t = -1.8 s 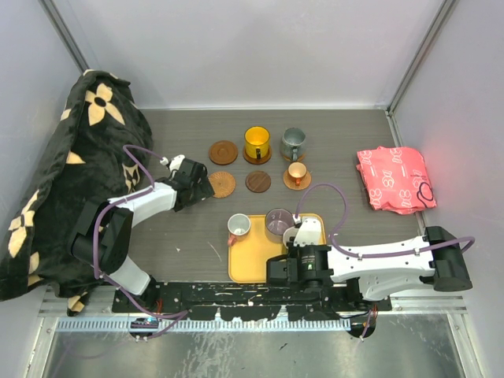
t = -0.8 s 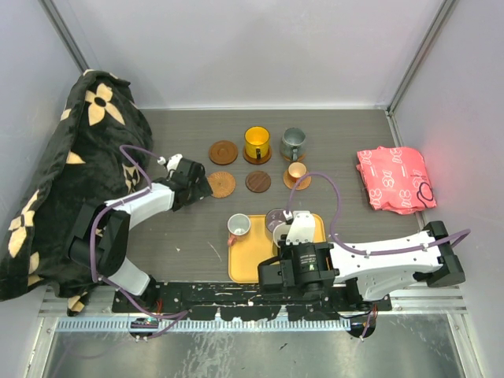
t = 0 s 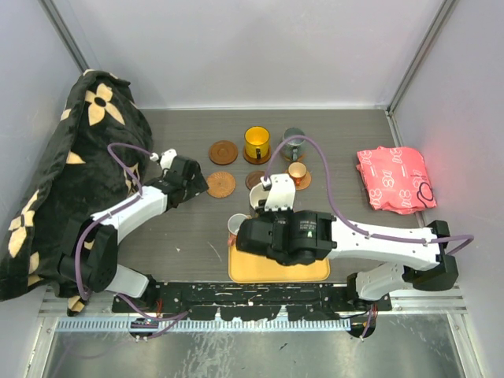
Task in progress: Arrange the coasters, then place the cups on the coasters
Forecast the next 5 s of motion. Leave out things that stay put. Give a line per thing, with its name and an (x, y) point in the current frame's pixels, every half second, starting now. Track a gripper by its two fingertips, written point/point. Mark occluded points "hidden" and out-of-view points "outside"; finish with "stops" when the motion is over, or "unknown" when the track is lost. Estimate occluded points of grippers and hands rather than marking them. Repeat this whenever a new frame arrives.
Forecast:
black mug with cream interior: (262, 200) (258, 170) (247, 155) (238, 149) (229, 143) (224, 140) stops
robot's left gripper: (178, 197)/(201, 186) (170, 193)/(194, 180) (164, 192)/(188, 178) (163, 195)/(187, 181) (163, 196)/(187, 181) stops
robot's right gripper: (264, 220)/(270, 220) (261, 187)/(266, 187) (247, 169)/(252, 169) (231, 156)/(236, 156) (226, 152)/(231, 151) (224, 151)/(228, 150) (223, 153)/(227, 152) (220, 151)/(224, 151) stops

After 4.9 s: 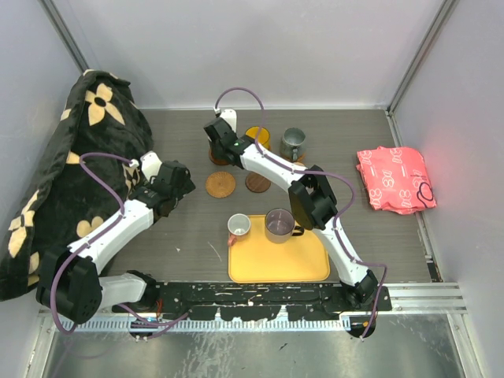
robot's right gripper: (217, 151)/(225, 151) (219, 161)/(226, 161) (218, 160)/(227, 159) (213, 159)/(222, 158) (214, 162)/(224, 161) (219, 154)/(230, 153) (246, 166)/(258, 163) (281, 203)/(293, 198) (289, 224)/(302, 220) (298, 223)/(310, 220) (301, 225)/(314, 223)

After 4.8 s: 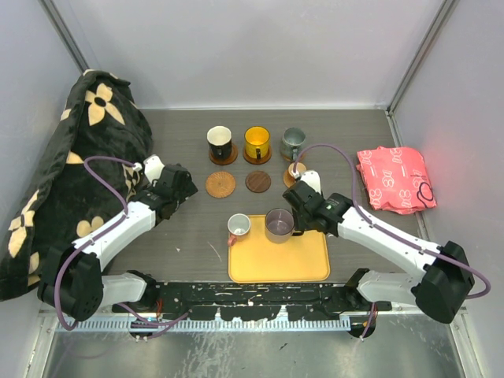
purple mug with black handle: (280, 225) (280, 226) (276, 228) (276, 228) (275, 228) (274, 228) (274, 227) (273, 226) (272, 225) (272, 225) (267, 215)
robot's right gripper: (301, 222)/(314, 220) (299, 227)/(312, 225) (293, 232)/(305, 230) (295, 230)/(308, 229) (292, 228)/(304, 226) (284, 240)/(296, 236) (282, 245)/(294, 241) (278, 245)/(287, 240) (279, 239)/(285, 236) (279, 239)/(284, 237) (273, 224)/(278, 223)

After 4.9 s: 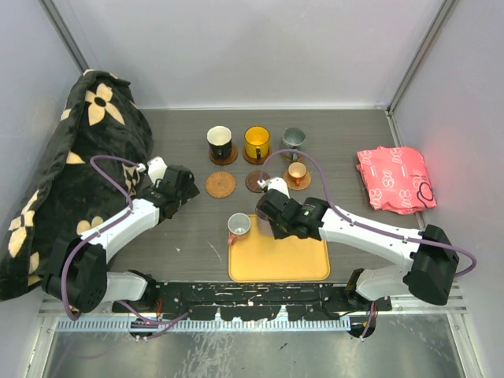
purple mug with black handle: (269, 220) hidden hidden hidden (258, 174) stops
robot's right gripper: (276, 230)/(281, 228) (273, 214)/(277, 213) (265, 195)/(270, 193) (260, 191)/(265, 190) (261, 186)/(265, 185) (261, 187)/(265, 186) (260, 187)/(264, 186) (259, 186)/(263, 186) (258, 186)/(263, 186) (256, 186)/(265, 185) (253, 185)/(268, 183)

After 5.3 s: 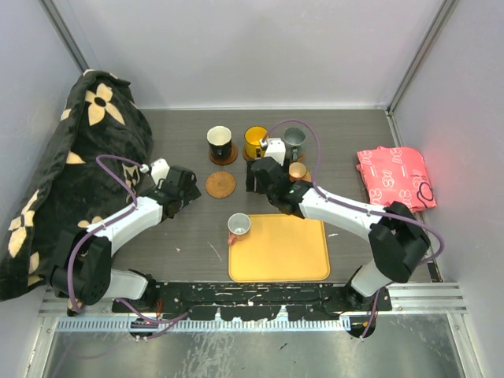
small pink cup with white interior: (239, 227) (239, 227) (239, 227) (239, 227) (239, 227) (239, 227) (239, 227) (239, 227) (239, 227) (236, 224) (228, 212)
robot's left gripper: (169, 206)/(192, 192) (168, 204)/(191, 190) (165, 199)/(190, 187) (177, 201)/(205, 195) (195, 217)/(224, 219) (210, 232)/(238, 240) (219, 238)/(237, 243) (228, 237)/(236, 240) (231, 237)/(234, 238) (229, 236)/(232, 237) (221, 224)/(224, 224)
robot's right gripper: (251, 178)/(273, 177) (257, 181)/(285, 180) (260, 180)/(288, 179) (264, 183)/(291, 180) (276, 178)/(305, 178) (279, 179)/(308, 179) stops

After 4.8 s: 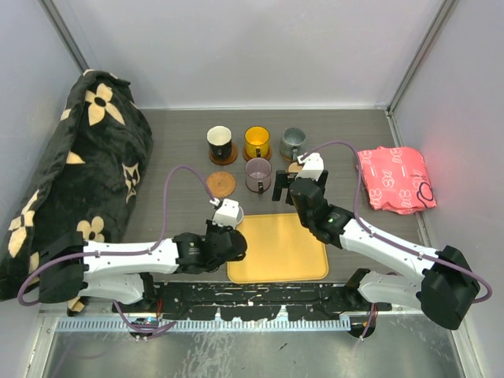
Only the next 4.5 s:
small pink cup with white interior: (232, 217) (219, 200) (217, 188) (218, 178) (218, 174) stops
robot's left gripper: (224, 229)/(227, 230) (212, 213)/(215, 213) (210, 203)/(214, 203) (214, 191)/(217, 191) (215, 186)/(218, 186) (215, 187)/(218, 187) (216, 188)/(219, 188) (214, 189)/(220, 188) (210, 191)/(222, 189) (202, 187)/(225, 184)

